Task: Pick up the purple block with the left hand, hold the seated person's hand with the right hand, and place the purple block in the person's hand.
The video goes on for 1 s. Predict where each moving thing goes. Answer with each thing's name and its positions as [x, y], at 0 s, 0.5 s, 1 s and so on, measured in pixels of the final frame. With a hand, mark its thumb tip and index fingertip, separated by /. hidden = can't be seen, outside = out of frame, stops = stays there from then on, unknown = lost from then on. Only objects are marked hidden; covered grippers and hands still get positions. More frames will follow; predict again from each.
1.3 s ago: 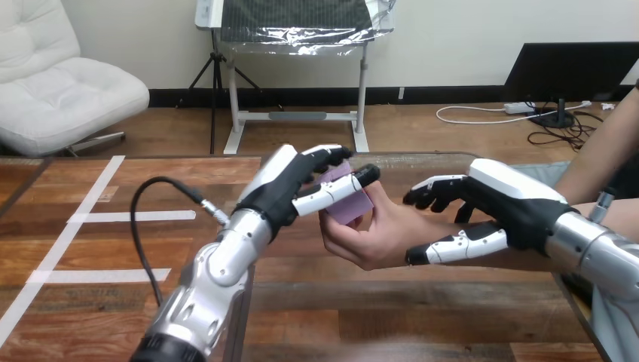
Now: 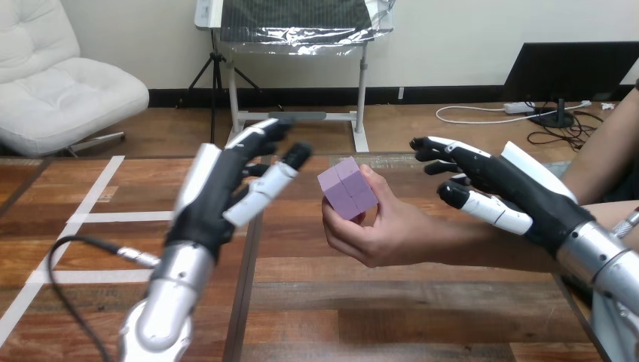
left robot hand: [307, 148]/[292, 122] [264, 134]/[254, 106] [223, 113]/[227, 85]
right robot hand: [440, 189]/[411, 143] [441, 183]/[399, 140] [449, 176]/[391, 124]

